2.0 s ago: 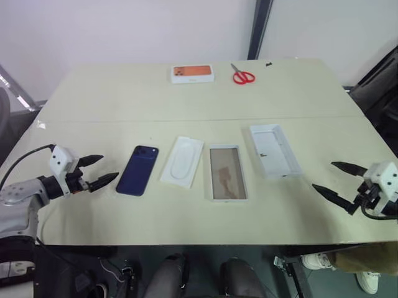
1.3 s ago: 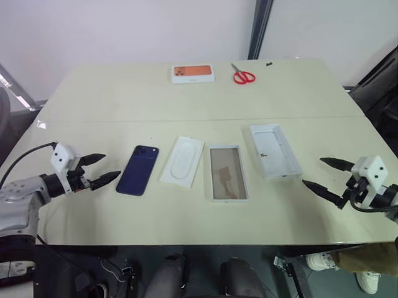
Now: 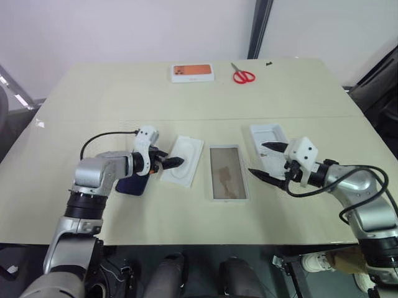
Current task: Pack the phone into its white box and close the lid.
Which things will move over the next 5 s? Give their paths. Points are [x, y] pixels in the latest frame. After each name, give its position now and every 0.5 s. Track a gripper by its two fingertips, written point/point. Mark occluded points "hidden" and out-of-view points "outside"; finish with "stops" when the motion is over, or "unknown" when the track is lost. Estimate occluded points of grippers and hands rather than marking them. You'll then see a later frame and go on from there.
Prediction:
white paper insert tray: [182, 161] [185, 162] [186, 163] [186, 157] [190, 145] [194, 135] [200, 138] [205, 148] [206, 153] stops
white box base with brown interior: [228, 173] [228, 173] [228, 173] [228, 173] [223, 168] [215, 159] [212, 156] [212, 156] [210, 156] stops
left gripper: [169, 155]/[184, 160] [175, 161]/[182, 161] [177, 164]/[180, 163] [176, 159]/[179, 158] [179, 146]/[182, 145] [183, 138]/[186, 136] [188, 145]/[191, 139] [193, 154]/[196, 145] [195, 143]/[198, 141] [160, 138]/[170, 148] [159, 142]/[169, 151]
right gripper: [261, 144]/[248, 168] [262, 144]/[249, 168] [262, 143]/[249, 168] [237, 167]/[228, 196] [221, 175]/[216, 199] [210, 173]/[207, 188] [228, 162]/[223, 182] [255, 148]/[246, 166] [246, 138]/[235, 156] [203, 147]/[201, 150] [205, 159]/[203, 161]

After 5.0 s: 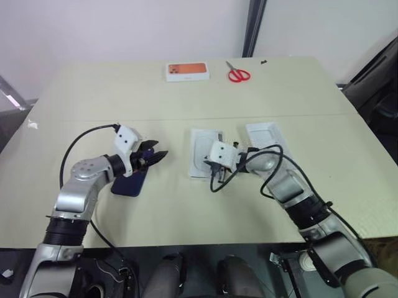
dark blue phone: [132, 171] [132, 171] [132, 171] [132, 171] [132, 171] [132, 171] [140, 171] [143, 169] [143, 169] [142, 169] [146, 147]
left gripper: [159, 142]/[169, 151] [161, 142]/[170, 151] [160, 145]/[169, 154] [133, 147]/[139, 152] [111, 155]/[125, 160] [118, 168]/[128, 167] [131, 170]/[141, 168] [142, 170]/[151, 167] [144, 170]/[150, 167] [144, 171]/[147, 169] [145, 150]/[147, 147]
right gripper: [205, 159]/[203, 161] [206, 164]/[204, 167] [205, 155]/[204, 157] [199, 147]/[197, 151] [155, 142]/[153, 146] [149, 163]/[148, 167] [152, 169]/[151, 172] [155, 169]/[154, 173] [156, 169]/[155, 172] [157, 168]/[156, 172] [166, 129]/[160, 141]

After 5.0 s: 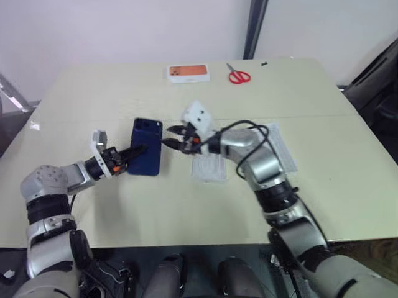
white paper insert tray: [209, 154] [208, 153] [208, 154] [204, 158] [194, 166] [195, 167] [195, 167] [196, 167] [197, 167] stops
white box base with brown interior: [209, 156] [208, 155] [208, 156] [204, 160] [194, 168] [195, 168] [195, 168] [196, 168] [197, 168] stops
dark blue phone: [146, 147] [171, 146] [168, 139] [172, 141] [180, 147] [182, 153] [190, 165] [196, 167] [196, 168] stops
left gripper: [145, 150]/[147, 147] [170, 150]/[172, 147] [169, 144]/[170, 141] [172, 145]/[174, 142] [180, 149]/[182, 146] [182, 156]/[184, 153] [185, 160]/[187, 156] [182, 157]/[186, 152] [173, 157]/[176, 154] [181, 164]/[183, 163] [181, 168]/[183, 166]
right gripper: [166, 129]/[160, 141] [200, 169]/[197, 186] [201, 176]/[199, 187] [196, 181]/[195, 185] [186, 191]/[185, 194] [198, 181]/[197, 203] [212, 173]/[209, 191] [213, 167]/[210, 183] [214, 166]/[213, 171] [216, 165]/[216, 167] [216, 163]/[215, 165]

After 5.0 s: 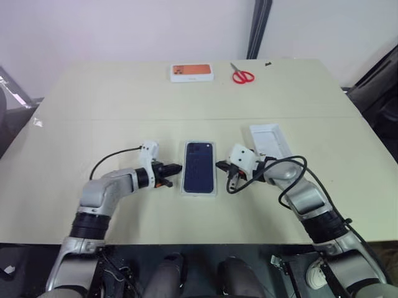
white paper insert tray: [200, 168] [226, 160] [231, 159] [228, 158] [228, 158] [228, 158] [228, 158] [228, 158] [228, 158] [227, 158] [223, 158]
white box base with brown interior: [200, 169] [226, 161] [231, 160] [228, 160] [228, 160] [228, 160] [228, 160] [228, 160] [228, 160] [227, 159] [223, 159]
dark blue phone: [199, 168] [226, 160] [231, 159] [228, 158] [228, 158] [228, 158] [228, 158] [228, 158] [228, 158] [227, 158] [223, 158]
white box lid with blue phone picture: [274, 150] [277, 151] [276, 148] [273, 148] [274, 148] [275, 148] [274, 148] [270, 143] [260, 122] [210, 123] [194, 148]
left gripper: [181, 168]/[183, 166] [207, 161]/[209, 160] [209, 157]/[212, 156] [194, 151]/[199, 159] [176, 146]/[185, 168] [175, 155]/[182, 179] [175, 155]/[183, 179] [176, 156]/[184, 180] [174, 152]/[182, 175] [169, 143]/[179, 163] [173, 144]/[183, 163]
right gripper: [216, 163]/[215, 165] [241, 155]/[241, 157] [248, 151]/[246, 157] [253, 147]/[245, 159] [265, 150]/[248, 163] [271, 150]/[251, 160] [271, 153]/[252, 162] [261, 152]/[255, 154] [250, 130]/[246, 131] [207, 132]/[204, 129] [192, 156]/[188, 153]

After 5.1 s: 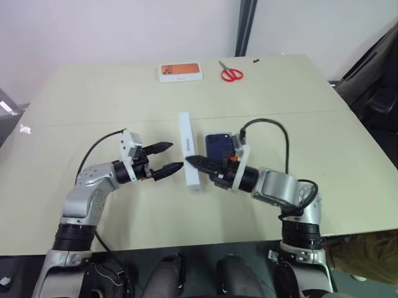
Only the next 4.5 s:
white box base with brown interior: [223, 159] [225, 159] [226, 159] [227, 159] [228, 160] [229, 160] [230, 160] [231, 160] hidden hidden
white box lid with blue phone picture: [190, 153] [195, 157] [205, 159] [214, 160] [219, 160] [222, 159] [230, 155] [231, 157] [230, 158] [228, 159]
left gripper: [173, 144]/[184, 163] [185, 164]/[188, 165] [196, 160]/[200, 161] [207, 158]/[210, 159] [198, 158]/[201, 159] [202, 166]/[205, 167] [208, 159]/[211, 161] [208, 159]/[211, 160] [207, 157]/[210, 159] [211, 157]/[215, 162]
right gripper: [189, 161]/[185, 158] [193, 162]/[190, 160] [218, 150]/[213, 150] [247, 138]/[239, 141] [245, 143]/[242, 145] [242, 147]/[240, 149] [247, 145]/[244, 147] [249, 149]/[247, 151] [252, 148]/[249, 151] [242, 155]/[240, 161]

